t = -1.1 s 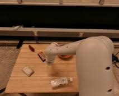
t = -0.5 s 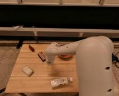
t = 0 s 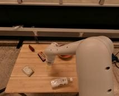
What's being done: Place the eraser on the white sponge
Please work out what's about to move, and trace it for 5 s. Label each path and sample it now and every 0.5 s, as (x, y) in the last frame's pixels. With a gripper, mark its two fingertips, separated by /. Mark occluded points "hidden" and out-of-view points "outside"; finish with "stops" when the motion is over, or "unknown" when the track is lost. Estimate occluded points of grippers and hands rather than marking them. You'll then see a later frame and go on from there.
orange and black eraser: (42, 57) (42, 57) (42, 57) (42, 57) (42, 57) (42, 57) (42, 57) (42, 57) (42, 56) (41, 55) (38, 57)
robot's right gripper: (47, 71)/(49, 60) (47, 71)/(49, 60) (47, 71)/(49, 60) (47, 71)/(49, 60) (46, 65)/(47, 55) (45, 62)/(46, 54) (43, 62)/(44, 53) (42, 62)/(43, 54) (42, 61)/(42, 56) (42, 58)/(42, 58) (42, 58)/(42, 58)

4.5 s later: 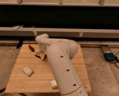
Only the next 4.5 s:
orange and black eraser: (41, 55) (38, 57) (35, 58) (29, 62) (25, 66) (25, 69) (26, 69) (26, 69) (27, 70) (27, 70)
robot's right gripper: (42, 58)/(42, 58) (42, 58)/(42, 58) (37, 60)/(37, 59) (32, 64)/(32, 63) (28, 68)/(28, 67) (28, 70)/(27, 70) (29, 71)/(28, 69) (29, 75)/(27, 66) (29, 76)/(27, 65) (29, 76)/(27, 65)

